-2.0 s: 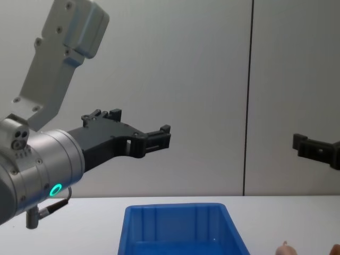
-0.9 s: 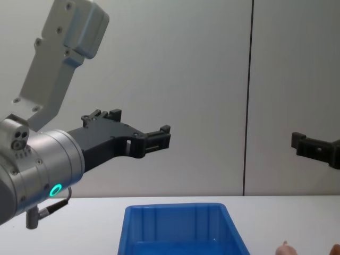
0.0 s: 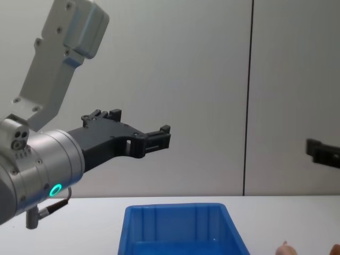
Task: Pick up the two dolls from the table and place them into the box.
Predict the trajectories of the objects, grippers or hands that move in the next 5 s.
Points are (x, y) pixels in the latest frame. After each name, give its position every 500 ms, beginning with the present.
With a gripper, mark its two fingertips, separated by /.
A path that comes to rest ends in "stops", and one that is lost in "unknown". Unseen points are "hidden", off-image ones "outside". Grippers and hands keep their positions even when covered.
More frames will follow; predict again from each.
brown toy lion: (339, 254) (339, 254) (339, 254) (339, 254) (339, 254) (339, 254) (338, 242) (331, 194) (302, 164) (259, 167) (197, 236)
right gripper: (308, 147)/(339, 146) outside outside outside outside outside (327, 246)/(339, 243) (318, 201)/(335, 196) (288, 169)/(305, 163) (247, 171)/(263, 165) (200, 199)/(227, 191)

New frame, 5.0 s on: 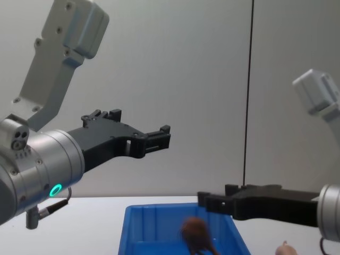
brown toy lion: (197, 236) (158, 254) stops
pink toy pig: (288, 254) (288, 254) (288, 254) (288, 254) (288, 254) (288, 254) (287, 254) (285, 254) (282, 254) (280, 240) (266, 204)
right gripper: (200, 199)/(227, 191) (188, 188)/(226, 180) (230, 153)/(267, 149) (272, 172)/(311, 169) (296, 213)/(336, 210) (290, 242)/(325, 239) (275, 254)/(303, 254) (271, 254)/(295, 254) (268, 254)/(287, 254) (264, 247)/(282, 244) (248, 212)/(266, 208)

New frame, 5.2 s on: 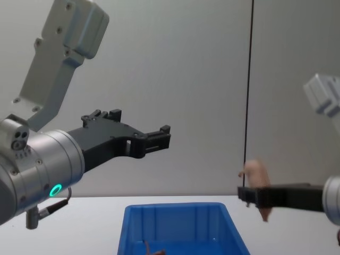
pink toy pig: (258, 188) (230, 225) (207, 254) hidden hidden hidden hidden hidden hidden hidden hidden
left gripper: (168, 136)/(118, 119) (168, 136)/(118, 119) (168, 136)/(118, 119) (168, 136)/(118, 119) (168, 136)/(118, 119) (155, 148)/(106, 132) (128, 181)/(77, 168) (97, 222)/(47, 213) (93, 250)/(50, 244) (96, 254)/(62, 254) (91, 254)/(68, 254)
right gripper: (240, 193)/(256, 191) (207, 195)/(232, 190) (180, 195)/(213, 188) (177, 182)/(214, 176) (216, 156)/(252, 154) (267, 149)/(302, 148) (305, 150)/(330, 148) (329, 152)/(339, 150) (334, 152)/(339, 150) stops

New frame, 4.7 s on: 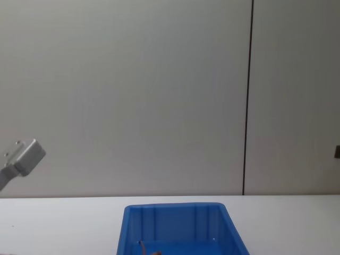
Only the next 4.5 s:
blue lumpy toy: hidden hidden hidden (59, 254) (63, 217) (95, 168) (132, 157) (165, 171) (182, 254) hidden
left gripper: (96, 254)/(64, 254) (88, 254)/(70, 254) (81, 254)/(70, 254) (74, 254)/(64, 254) (75, 217)/(66, 214) (103, 166)/(93, 165) (138, 155)/(129, 154) (172, 169)/(163, 167) (190, 178)/(155, 174) (176, 153)/(141, 150)

